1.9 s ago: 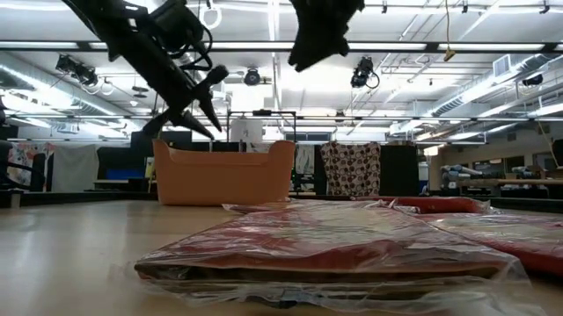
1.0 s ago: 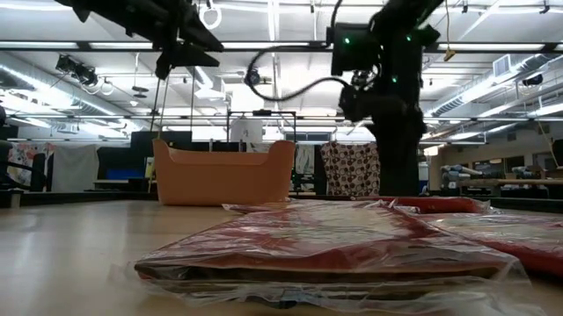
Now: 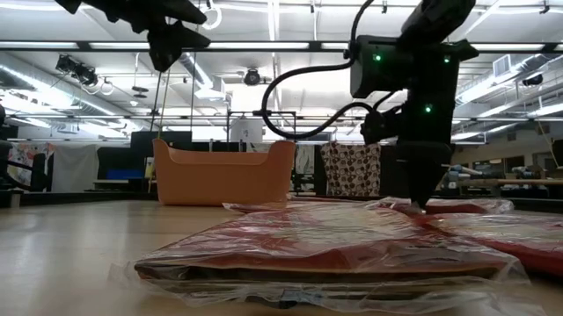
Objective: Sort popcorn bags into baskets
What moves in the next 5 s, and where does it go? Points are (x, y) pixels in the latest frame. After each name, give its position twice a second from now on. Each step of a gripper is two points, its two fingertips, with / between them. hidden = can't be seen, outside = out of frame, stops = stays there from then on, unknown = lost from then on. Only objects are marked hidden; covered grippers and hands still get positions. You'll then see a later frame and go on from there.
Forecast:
red wrapped popcorn bag: (439, 208) (413, 192) (304, 106) (254, 80) (237, 109) hidden hidden hidden hidden hidden hidden
robot's left gripper: (210, 43)/(208, 22) (186, 42)/(180, 18) (181, 42)/(178, 16) outside outside outside (184, 2)/outside outside outside outside outside
robot's right gripper: (418, 213)/(419, 209) (403, 182)/(403, 181) (305, 74)/(305, 74) (251, 42)/(251, 42) (235, 115)/(235, 115) (260, 92)/(265, 98) (325, 101)/(328, 107) (395, 165)/(402, 165) (414, 195)/(420, 194) (410, 201)/(413, 196) (414, 209)/(417, 204)

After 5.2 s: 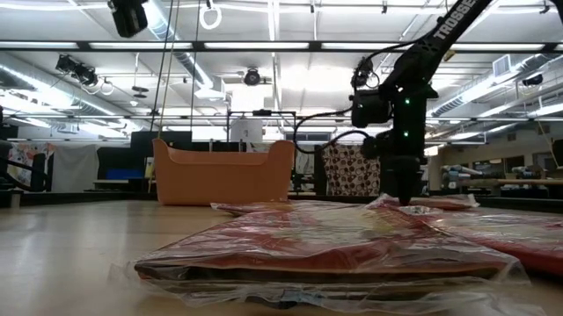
red wrapped popcorn bag: (424, 203) (424, 204) (422, 205) (425, 205) (428, 205) (419, 205) (387, 172) (355, 162) (337, 135) (318, 108) (292, 90)
robot's left gripper: outside (210, 51)/(210, 33) (239, 56)/(239, 30) (232, 19)/outside (237, 12)/outside (258, 45)/(260, 21) (275, 99)/(282, 77) (288, 117)/(305, 86) (295, 128)/(315, 102) (296, 127)/(303, 117) (270, 82)/(271, 80)
robot's right gripper: (403, 208)/(405, 206) (397, 181)/(397, 181) (378, 161)/(379, 162) (359, 194)/(365, 194) (366, 208)/(370, 207) (360, 196)/(360, 196) (339, 133)/(339, 133) (319, 115)/(319, 115) (303, 82)/(303, 82) (295, 58)/(295, 59) (307, 13)/(314, 23)

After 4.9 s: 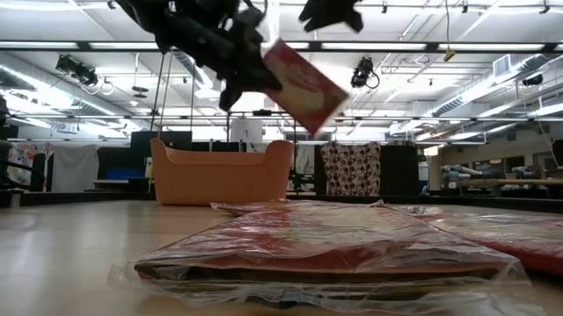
red wrapped popcorn bag: (303, 87) (251, 101) (227, 146) hidden hidden hidden hidden hidden hidden hidden hidden
red wrapped popcorn bag: (290, 210) (290, 210) (290, 210) (290, 210) (290, 210) (290, 210) (290, 210) (290, 210) (291, 210) (295, 208) (296, 200)
robot's left gripper: (281, 93)/(282, 90) (228, 97)/(229, 95) (215, 144)/(223, 133) (221, 108)/(229, 93) (232, 83)/(232, 61) (221, 158)/(229, 138) (226, 163)/(215, 168) (228, 195)/(212, 207) (234, 203)/(221, 215) (227, 211)/(226, 212) (229, 191)/(229, 191)
robot's right gripper: (300, 21)/(305, 30) (315, 28)/(327, 37) (298, 51)/(308, 63) (299, 46)/(306, 62) (338, 111)/(343, 123) (355, 139)/(362, 150) (348, 146)/(356, 157) (339, 141)/(347, 153) (337, 140)/(347, 153) (319, 126)/(329, 142) (304, 110)/(310, 127)

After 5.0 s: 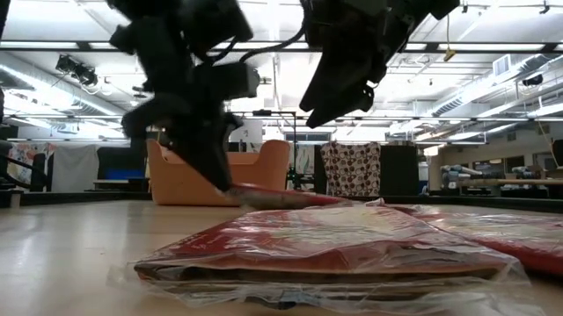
red wrapped popcorn bag: (296, 200) (325, 184) (328, 182) (332, 182) (318, 174) (290, 151) (272, 139) (255, 147) (238, 154) (228, 159) hidden
robot's left gripper: (229, 191)/(229, 191) (252, 160)/(252, 160) (252, 158)/(252, 158) (264, 152)/(264, 152) (288, 133)/(288, 123) (271, 149)/(265, 144) (236, 140)/(234, 139) (229, 84)/(229, 84) (223, 126)/(223, 127) (222, 147)/(222, 152) (221, 114)/(226, 104)
robot's right gripper: (304, 110)/(310, 127) (319, 110)/(325, 121) (353, 149)/(353, 152) (363, 173)/(360, 172) (355, 171)/(355, 172) (318, 112)/(318, 113) (323, 75)/(324, 84) (357, 46)/(361, 53) (353, 64)/(358, 69) (347, 73)/(351, 78) (345, 99)/(347, 105)

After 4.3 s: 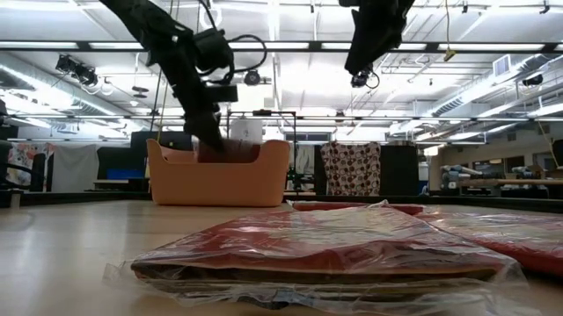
red wrapped popcorn bag: (355, 209) (355, 209) (355, 209) (355, 209) (357, 208) (356, 202) (346, 179) (320, 130) (286, 90) (262, 74) (245, 66)
robot's left gripper: (224, 148)/(224, 151) (216, 124)/(219, 123) (230, 111)/(236, 94) (243, 119)/(248, 101) (233, 110)/(242, 88) (223, 101)/(228, 75) (261, 101)/(257, 79) (272, 115)/(270, 97) (254, 90)/(252, 83) (235, 80)/(234, 79) (226, 60)/(226, 60)
robot's right gripper: (347, 70)/(352, 75) (344, 79)/(348, 85) (369, 141)/(372, 146) (358, 158)/(357, 162) (350, 201)/(346, 193) (356, 215)/(354, 212) (333, 154)/(333, 154) (314, 89)/(314, 90) (296, 47)/(296, 49) (303, 14)/(302, 34) (316, 24)/(317, 44)

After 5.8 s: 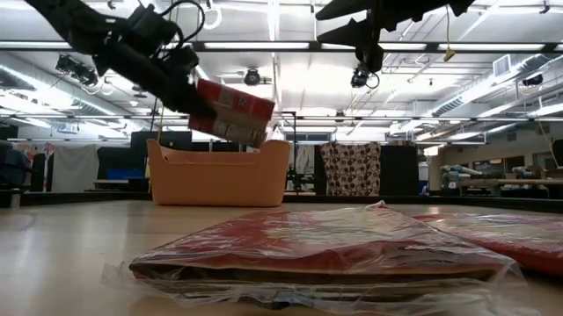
red wrapped popcorn bag: (231, 113) (219, 146) (216, 145) hidden hidden hidden hidden hidden hidden hidden hidden
red wrapped popcorn bag: (325, 254) (325, 254) (325, 254) (325, 254) (325, 254) (325, 254) (325, 254) (304, 232) (283, 211) stops
robot's left gripper: (217, 115)/(217, 114) (208, 138)/(211, 140) (191, 125)/(197, 127) (175, 104)/(182, 101) (184, 66)/(181, 49) (176, 35)/(168, 10) outside outside (207, 34)/(205, 11) (259, 117)/(266, 99) (261, 162)/(273, 156)
robot's right gripper: (317, 18)/(318, 39) (317, 19)/(318, 40) (316, 17)/(317, 38) (325, 24)/(326, 46) (345, 29)/(341, 57) (358, 58)/(349, 90) (362, 145)/(346, 166) (303, 214)/(307, 217) (314, 163)/(318, 165) (389, 157)/(389, 160) (358, 190)/(351, 184)

